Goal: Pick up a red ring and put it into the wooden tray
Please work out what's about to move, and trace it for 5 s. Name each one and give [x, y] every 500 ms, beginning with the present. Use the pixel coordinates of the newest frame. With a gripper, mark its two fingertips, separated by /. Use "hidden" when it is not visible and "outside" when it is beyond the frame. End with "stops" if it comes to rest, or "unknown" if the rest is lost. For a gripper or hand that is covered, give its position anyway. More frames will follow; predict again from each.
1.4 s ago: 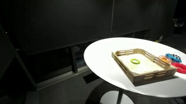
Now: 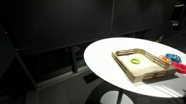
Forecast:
black robot gripper: [175, 31]/[185, 32] [176, 31]/[185, 33] [177, 32]/[185, 33] [179, 36]/[185, 38] [181, 41]/[185, 43] [182, 48]/[185, 51] [183, 55]/[185, 58] [181, 60]/[185, 63] [177, 64]/[185, 68] [179, 66]/[185, 68] [180, 65]/[185, 68]

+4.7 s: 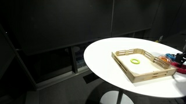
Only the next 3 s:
red ring: [180, 68] [178, 66] [177, 64] [171, 59] [165, 56] [157, 60] [149, 64]
black robot gripper: [180, 66]/[185, 68] [180, 65]/[185, 67] [180, 64]/[185, 66] [174, 58]/[178, 60] [168, 55]/[172, 57] [162, 57]/[170, 59] [157, 59]/[169, 60]

